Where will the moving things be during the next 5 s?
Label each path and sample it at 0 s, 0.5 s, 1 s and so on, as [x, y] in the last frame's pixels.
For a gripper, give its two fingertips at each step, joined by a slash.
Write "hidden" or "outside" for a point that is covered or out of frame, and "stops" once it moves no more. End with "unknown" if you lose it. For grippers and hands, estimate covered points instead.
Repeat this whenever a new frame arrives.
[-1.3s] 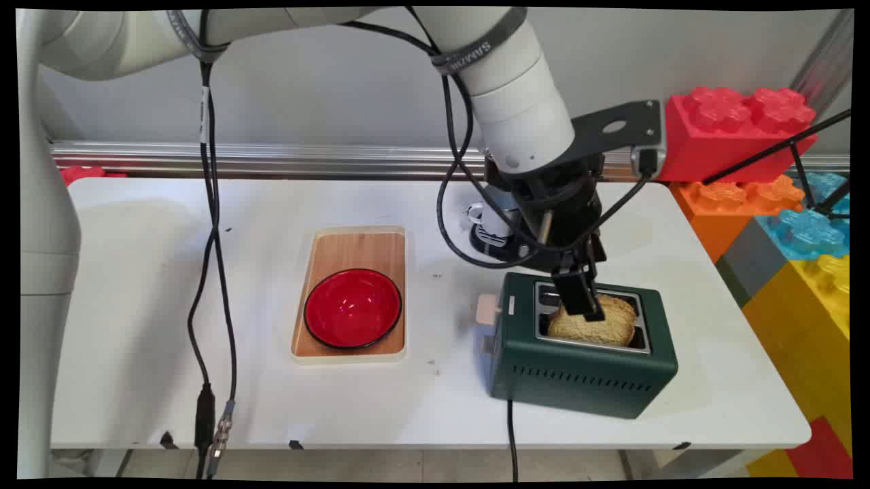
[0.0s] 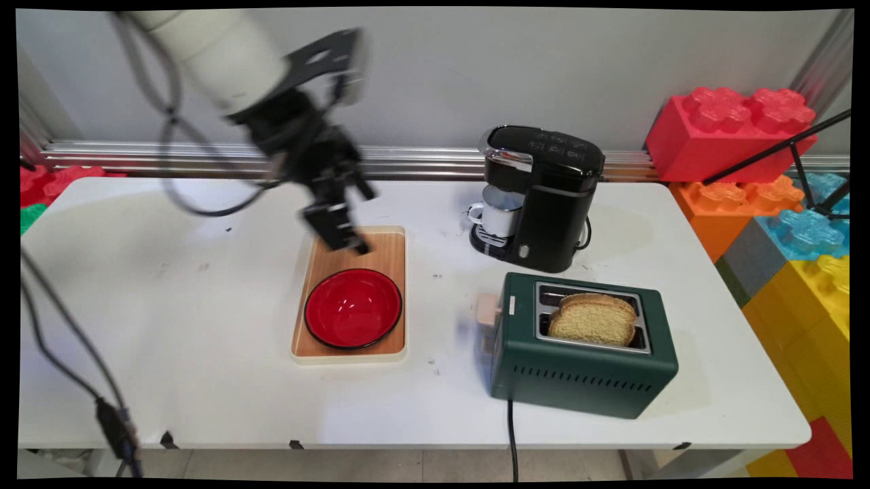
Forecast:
black robot gripper: [364, 251]/[372, 196] [223, 284]/[241, 230] [170, 301]/[190, 248] [244, 294]/[255, 246] [339, 276]/[343, 231] [386, 270]/[390, 228] [407, 263]/[412, 245] [425, 267]/[429, 260] [451, 278]/[455, 272] [474, 289]/[478, 284] [485, 300]/[489, 294]

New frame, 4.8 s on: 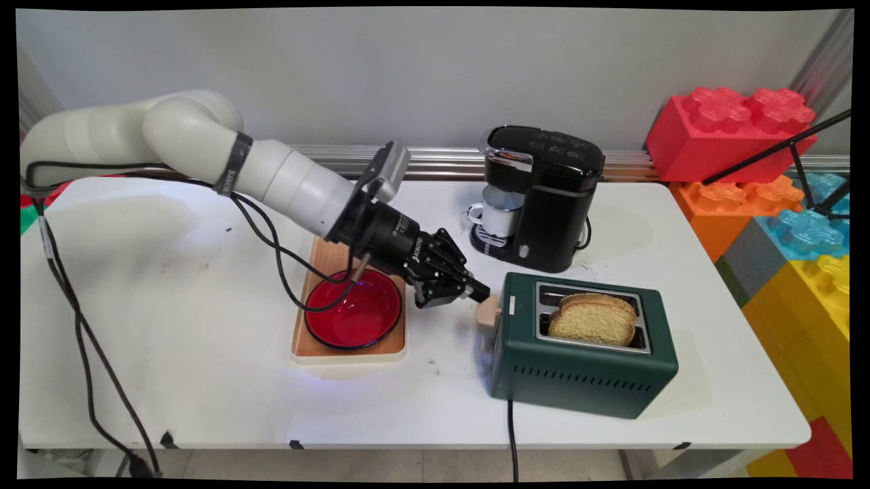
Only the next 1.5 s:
black robot gripper: [483, 296]/[487, 291] [488, 305]/[492, 299] [488, 314]/[492, 308] [487, 320]/[491, 314]

